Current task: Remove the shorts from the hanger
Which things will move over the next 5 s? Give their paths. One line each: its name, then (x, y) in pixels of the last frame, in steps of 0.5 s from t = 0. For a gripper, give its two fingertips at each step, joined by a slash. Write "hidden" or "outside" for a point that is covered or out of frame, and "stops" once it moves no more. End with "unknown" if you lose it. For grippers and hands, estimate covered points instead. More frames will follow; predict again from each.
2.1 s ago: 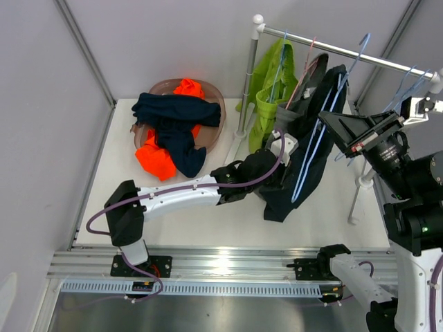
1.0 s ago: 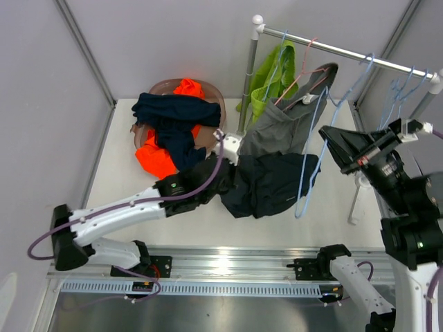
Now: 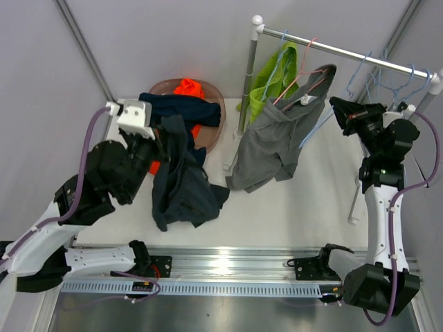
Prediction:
dark navy shorts: (183, 180) (170, 105) (172, 111) (175, 118) (177, 123) stops
grey shorts: (278, 136) (278, 137) (278, 138) (278, 139) (278, 140) (278, 140) (278, 140) (280, 139) (289, 136) (298, 146) (289, 151)
lime green shorts: (269, 95) (268, 98) (268, 99) (268, 99) (268, 100) (268, 100) (268, 100) (268, 99) (267, 102) (269, 109) (268, 109)
blue wire hanger: (341, 104) (334, 116) (340, 119) (346, 121) (352, 122) (353, 123) (356, 123) (364, 119) (367, 119) (361, 122) (354, 122)
pink wire hanger: (300, 83) (298, 86) (299, 86) (300, 86) (300, 86) (300, 86) (301, 85) (302, 84) (301, 84) (311, 94) (302, 97)
robot's left gripper: (169, 124)/(169, 124) (131, 9)/(131, 9) (177, 96)/(199, 96) (145, 69)/(174, 66) (143, 111)/(171, 111) (145, 132)/(171, 132) (145, 132)/(171, 131) (144, 132)/(171, 131) (149, 131)/(175, 132) (221, 132)/(237, 153) (275, 170)/(285, 194)
robot's right gripper: (333, 99)/(333, 99) (331, 113)/(331, 113) (328, 115)/(326, 132) (349, 111)/(356, 130) (354, 121)/(372, 141) (369, 82)/(388, 96) (282, 76)/(301, 85) (289, 77)/(299, 82) (297, 85)/(297, 85) (306, 96)/(306, 96) (295, 101)/(295, 101)

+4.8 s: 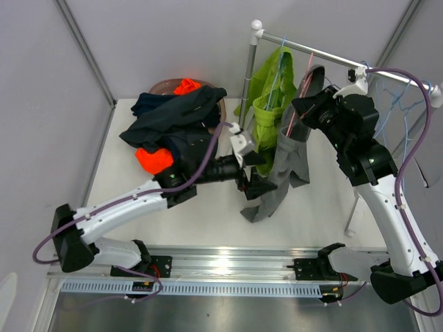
grey shorts: (289, 151) (288, 151) (285, 156) (273, 169) (267, 176) (265, 181) (258, 196) (217, 168) (181, 123) (176, 119) (179, 126)
lime green shorts: (269, 109) (268, 109) (268, 109) (262, 113) (263, 108) (266, 106) (266, 112) (264, 124) (249, 133) (244, 136) (244, 137)
pink wire hanger: (302, 97) (301, 97) (302, 102) (307, 114) (318, 127) (345, 124) (336, 109) (329, 117) (327, 96) (328, 101) (329, 104)
robot's left gripper: (266, 161)/(277, 185) (279, 172)/(286, 185) (276, 187)/(276, 187) (258, 222)/(258, 222) (269, 190)/(269, 190) (255, 187)/(255, 187) (250, 204)/(250, 204) (206, 141)/(207, 141) (156, 35)/(156, 35) (187, 112)/(207, 109) (158, 117)/(182, 117)
robot's right gripper: (296, 100)/(296, 100) (296, 101)/(296, 101) (300, 102)/(300, 102) (305, 102)/(305, 102) (307, 107)/(307, 107) (356, 97)/(356, 97) (339, 86)/(339, 86) (334, 97)/(334, 97) (314, 113)/(332, 129) (286, 100)/(305, 108) (263, 86)/(283, 94)

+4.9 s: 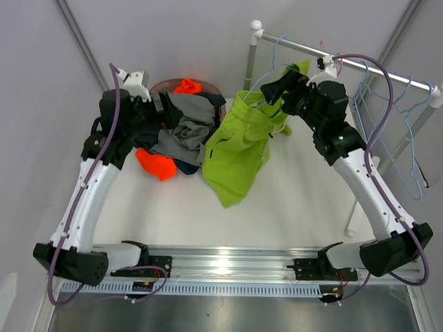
lime green shorts: (244, 137) (246, 137) (254, 137) (267, 145) (270, 154) (258, 168) (267, 176) (273, 170) (248, 178) (225, 188) (219, 188)
blue wire hanger: (359, 119) (357, 120) (357, 120) (360, 120) (362, 120) (364, 120) (374, 120) stops
pink wire hanger: (330, 104) (329, 110) (324, 113) (326, 111) (337, 112) (351, 113) (362, 112) (357, 114) (348, 118) (347, 117) (344, 116)
blue wire hanger: (271, 82) (270, 82) (280, 81) (300, 83) (305, 88) (299, 102) (296, 107) (286, 106) (292, 119) (283, 117) (278, 100)
robot's left gripper: (158, 113)/(182, 113) (156, 143)/(180, 143) (163, 141)/(185, 143) (225, 145)/(238, 163) (251, 160)/(252, 163) (219, 185)/(219, 185) (229, 195)/(229, 195) (250, 161)/(250, 161) (216, 163)/(216, 163) (196, 162)/(196, 162) (194, 170)/(194, 170)
robot's right gripper: (263, 87)/(283, 95) (247, 85)/(256, 89) (254, 92)/(254, 92) (266, 90)/(266, 90) (272, 93)/(272, 93) (274, 94)/(274, 94) (279, 90)/(279, 90) (249, 89)/(249, 89) (268, 113)/(268, 113) (258, 106)/(258, 106) (263, 84)/(263, 84)

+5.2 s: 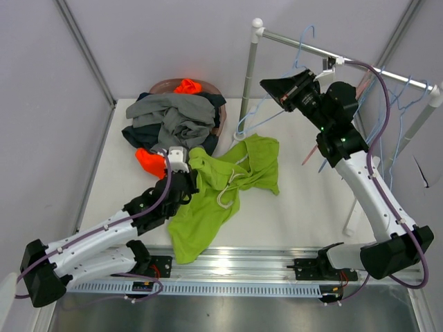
lime green shorts: (219, 188) (220, 188) (216, 184) (206, 172) (200, 164) (175, 107) (180, 117) stops
blue wire hanger: (372, 122) (374, 122) (374, 122) (374, 123) (372, 123) (365, 122) (362, 123) (360, 123) (361, 123) stops
pink wire hanger: (341, 116) (345, 116) (341, 115) (345, 117) (355, 119) (350, 117) stops
blue wire hanger: (282, 93) (299, 97) (300, 105) (305, 107) (301, 94) (306, 103) (307, 93) (305, 102) (308, 97) (304, 100) (310, 97)
robot's left gripper: (196, 171)/(196, 171) (198, 171)/(198, 171) (196, 171)/(196, 171) (187, 134)/(187, 134) (174, 121)/(174, 121) (139, 10)/(139, 10) (173, 98)/(194, 93) (140, 86)/(169, 81) (116, 159)/(145, 158) (119, 172)/(147, 168) (129, 173)/(157, 171)
robot's right gripper: (263, 82)/(263, 82) (278, 85)/(278, 85) (271, 85)/(277, 100) (274, 110)/(289, 122) (285, 120)/(309, 131) (300, 133)/(324, 144) (304, 140)/(327, 150) (309, 143)/(332, 152) (283, 164)/(305, 161) (237, 188)/(262, 173) (258, 193)/(284, 183)

